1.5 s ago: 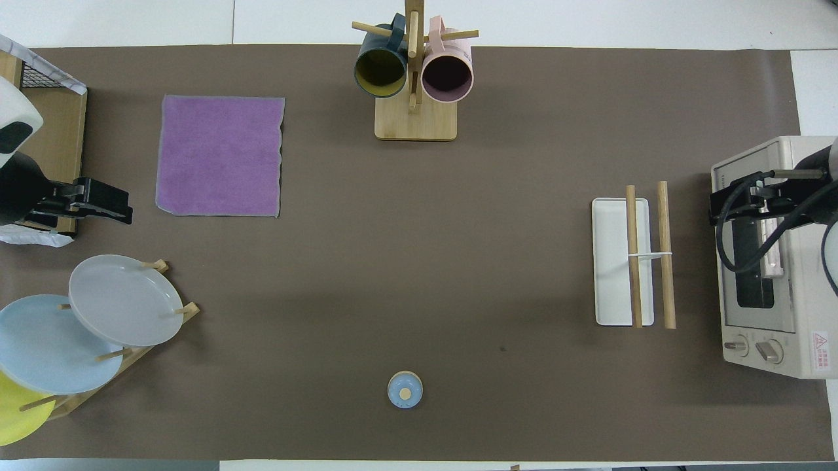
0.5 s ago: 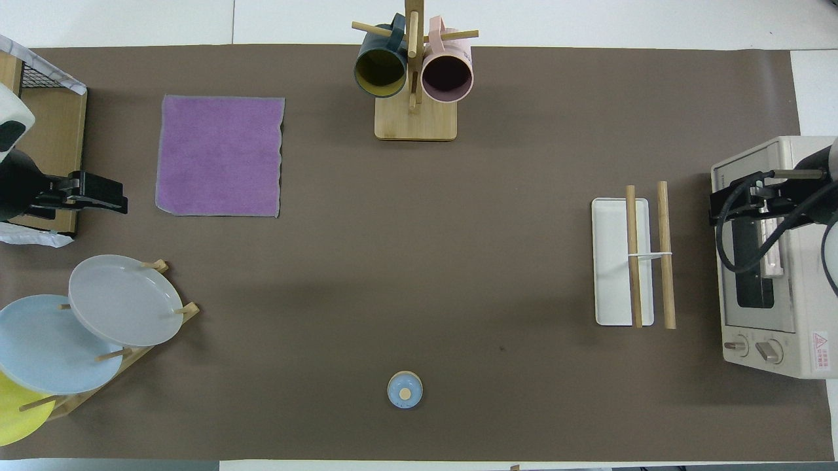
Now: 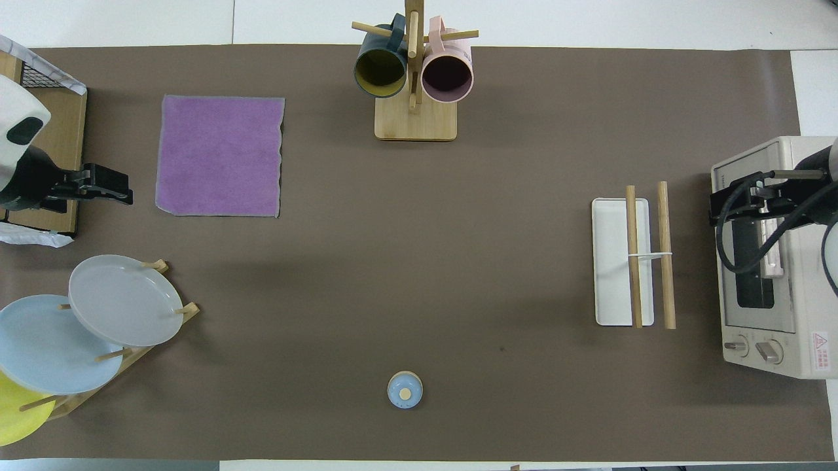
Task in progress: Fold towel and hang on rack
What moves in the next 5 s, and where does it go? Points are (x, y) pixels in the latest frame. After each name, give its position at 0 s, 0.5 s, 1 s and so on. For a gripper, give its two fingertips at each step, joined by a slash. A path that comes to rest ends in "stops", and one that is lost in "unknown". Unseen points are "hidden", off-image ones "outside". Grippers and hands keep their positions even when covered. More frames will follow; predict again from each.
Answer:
purple and grey towel: (220, 156) (220, 156) (220, 156) (220, 156) (220, 156) (220, 156) (220, 156) (223, 154) (239, 152) (253, 157) (252, 160)
robot's left gripper: (136, 187)/(79, 196) (162, 178)/(117, 189) (177, 197)/(141, 204) (176, 198)/(144, 204) (170, 196)/(150, 200) (162, 198)/(161, 198) (163, 195)/(162, 195) (172, 182)/(171, 182) (219, 180)/(218, 180) (262, 206)/(262, 206) (264, 207)/(237, 203)

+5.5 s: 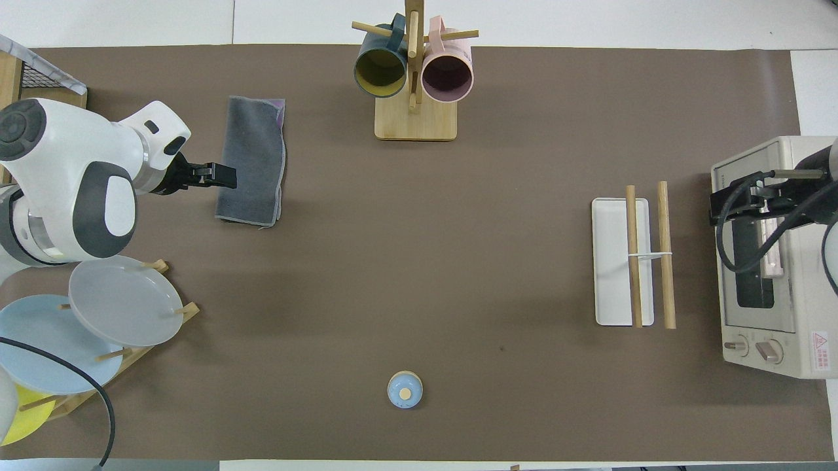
purple and grey towel: (251, 161) (251, 161) (251, 161) (251, 161) (252, 161) (256, 168) (313, 187) (341, 192) (416, 192) (411, 204) (413, 213)
robot's left gripper: (228, 180)/(185, 182) (245, 186)/(204, 188) (248, 189)/(214, 190) (246, 191)/(222, 191) (235, 190)/(234, 190) (236, 166)/(235, 167) (301, 169)/(301, 170) (365, 165)/(365, 166) (423, 190)/(424, 191) (412, 182)/(413, 184) (411, 181)/(411, 182)
robot's right gripper: (786, 220)/(714, 217) (786, 220)/(714, 217) (786, 220)/(714, 217) (786, 220)/(714, 217) (782, 220)/(711, 218) (776, 222)/(704, 221) (737, 226)/(672, 225) (648, 237)/(601, 202) (487, 233)/(460, 170) (463, 213)/(448, 146) (446, 212)/(432, 146)

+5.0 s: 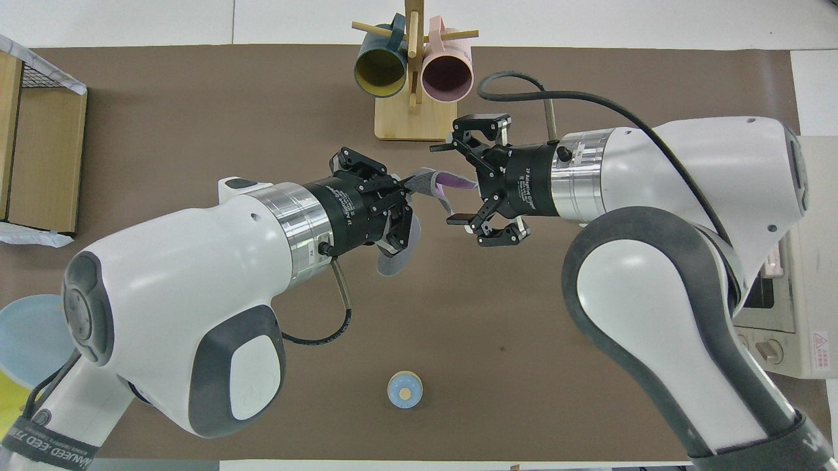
purple and grey towel: (414, 213) (408, 207) (408, 215) (411, 208) (460, 221) (528, 235) (567, 256) (591, 260) (620, 254) (634, 248) (639, 247)
robot's left gripper: (411, 181)/(411, 182) (410, 181)/(411, 182) (410, 180)/(411, 181) (401, 168)/(418, 194) (356, 148)/(391, 207) (289, 145)/(300, 210) (229, 161)/(209, 217) (171, 189)/(110, 214) (137, 201)/(65, 204) (150, 207)/(84, 210) (150, 206)/(84, 210)
robot's right gripper: (447, 213)/(433, 147) (429, 199)/(419, 145) (409, 175)/(408, 171) (409, 175)/(408, 172) (447, 218)/(445, 217) (540, 231)/(538, 231) (582, 256)/(580, 256) (627, 249)/(625, 249) (661, 246)/(659, 246) (679, 236)/(677, 236) (684, 236)/(682, 236)

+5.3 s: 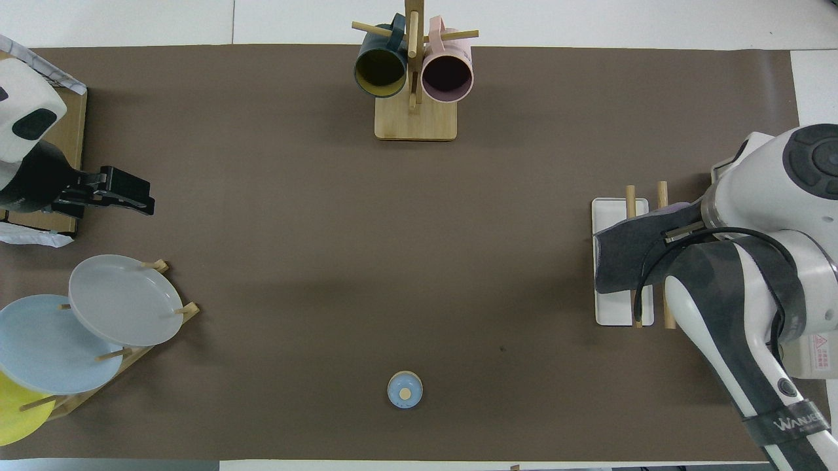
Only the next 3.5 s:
robot's right gripper: (697, 235)/(685, 238) (726, 222)/(668, 239) (756, 216)/(689, 230) (773, 215)/(703, 227) (775, 207)/(705, 216) (781, 204)/(710, 209) (787, 199)/(715, 203) (790, 193)/(717, 198)

